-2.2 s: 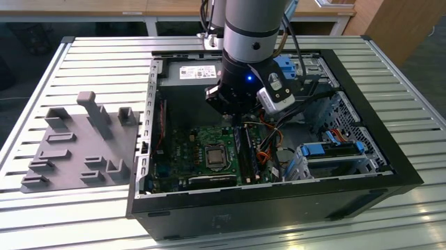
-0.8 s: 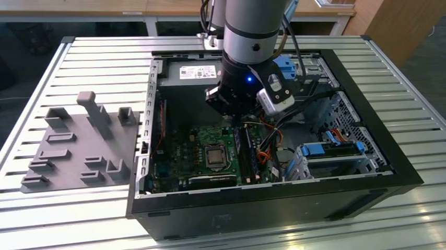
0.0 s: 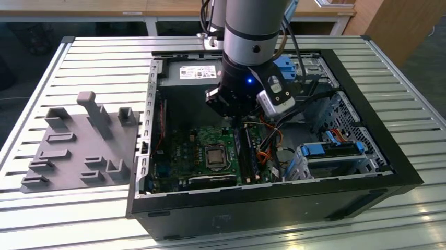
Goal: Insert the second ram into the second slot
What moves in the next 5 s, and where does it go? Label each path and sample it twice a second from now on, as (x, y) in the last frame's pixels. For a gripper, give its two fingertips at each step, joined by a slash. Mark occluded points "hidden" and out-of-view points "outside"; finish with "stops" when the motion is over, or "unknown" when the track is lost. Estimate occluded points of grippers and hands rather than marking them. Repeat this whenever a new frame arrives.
gripper: (237, 125)/(235, 125) (237, 126)/(235, 126) (237, 126)/(236, 126) (237, 127)/(236, 127) (238, 127)/(236, 128) (238, 128)/(236, 128) (238, 129)/(236, 129) (238, 130)/(236, 130) (239, 131)/(237, 131) stops

